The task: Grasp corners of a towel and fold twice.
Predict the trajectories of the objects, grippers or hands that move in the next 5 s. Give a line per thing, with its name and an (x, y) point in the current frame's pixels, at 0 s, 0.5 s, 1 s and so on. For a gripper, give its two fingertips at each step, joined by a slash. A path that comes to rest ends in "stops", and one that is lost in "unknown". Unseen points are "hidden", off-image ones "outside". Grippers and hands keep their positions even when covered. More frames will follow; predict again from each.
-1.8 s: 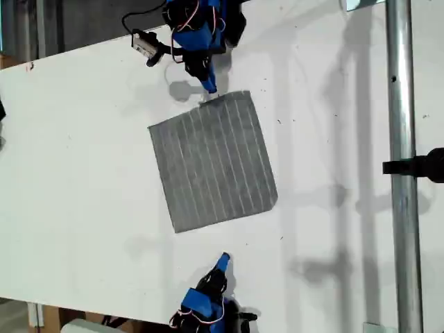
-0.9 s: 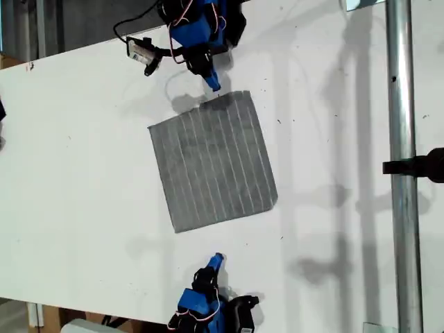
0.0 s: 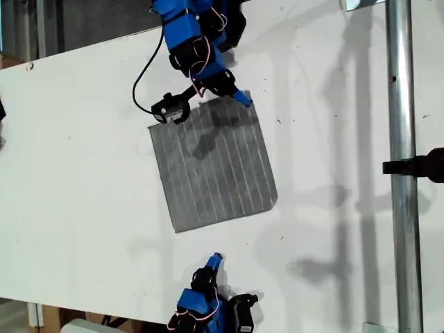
grey striped towel: (213, 162) (213, 162) (211, 162) (210, 162) (210, 162) (210, 162) (209, 162) (208, 162) (205, 162) (224, 167) (215, 167)
robot's left gripper: (219, 252)/(219, 252) (219, 252)/(219, 252) (219, 252)/(219, 252) (215, 248)/(215, 248) (245, 206)/(242, 210) (258, 203)/(242, 216) (265, 193)/(252, 205) (262, 190)/(256, 201) (257, 197)/(257, 198) (276, 214)/(276, 215) (246, 219)/(246, 220)
robot's right gripper: (230, 89)/(215, 73) (237, 92)/(221, 75) (235, 93)/(235, 92) (236, 94)/(235, 93) (236, 94)/(235, 94) (236, 94)/(236, 94) (236, 94)/(236, 94) (237, 95)/(236, 94) (239, 95)/(239, 94) (263, 104)/(262, 104) (230, 111)/(229, 110)

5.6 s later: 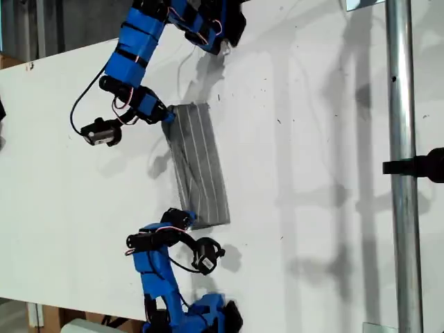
grey striped towel: (196, 165) (183, 168) (189, 168) (195, 163) (195, 161) (194, 159) (194, 159) (194, 160) (202, 143) (210, 129) (210, 141)
robot's left gripper: (194, 216)/(194, 216) (169, 221)/(168, 222) (195, 221)/(195, 222) (210, 223)/(208, 226) (200, 237)/(196, 252) (205, 252)/(202, 264) (218, 254)/(217, 258) stops
robot's right gripper: (169, 116)/(169, 115) (152, 123)/(152, 123) (179, 118)/(178, 118) (197, 107)/(197, 107) (183, 97)/(175, 81) (173, 84)/(171, 69) (171, 84)/(173, 62) (179, 104)/(178, 84) (188, 101)/(188, 100) (197, 88)/(197, 87) (194, 137)/(194, 136)

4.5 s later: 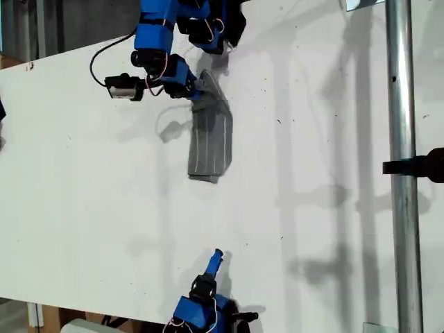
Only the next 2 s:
grey striped towel: (210, 129) (210, 142) (209, 149) stops
robot's right gripper: (197, 92)/(197, 91) (194, 139)/(194, 138) (197, 158)/(191, 135) (188, 133)/(187, 128) (209, 93)/(209, 93)

